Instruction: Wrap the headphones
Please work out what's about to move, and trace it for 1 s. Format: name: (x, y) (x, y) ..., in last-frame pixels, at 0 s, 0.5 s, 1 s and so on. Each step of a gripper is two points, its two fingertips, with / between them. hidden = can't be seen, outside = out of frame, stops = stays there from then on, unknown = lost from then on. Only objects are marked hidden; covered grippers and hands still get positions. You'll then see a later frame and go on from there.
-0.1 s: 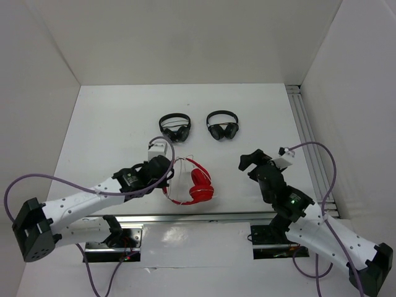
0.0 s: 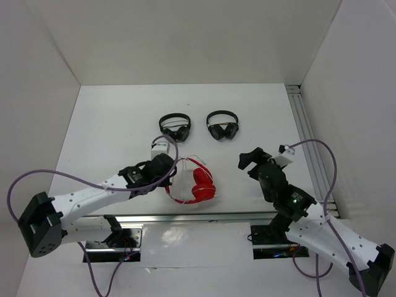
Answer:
red headphones with white cable: (194, 181) (203, 179) (205, 176)
robot's left gripper: (167, 176)/(167, 176) (179, 176)/(179, 176) (174, 171)/(188, 169)
robot's right gripper: (242, 155)/(258, 163) (237, 157)/(254, 163) (233, 161)/(251, 165)

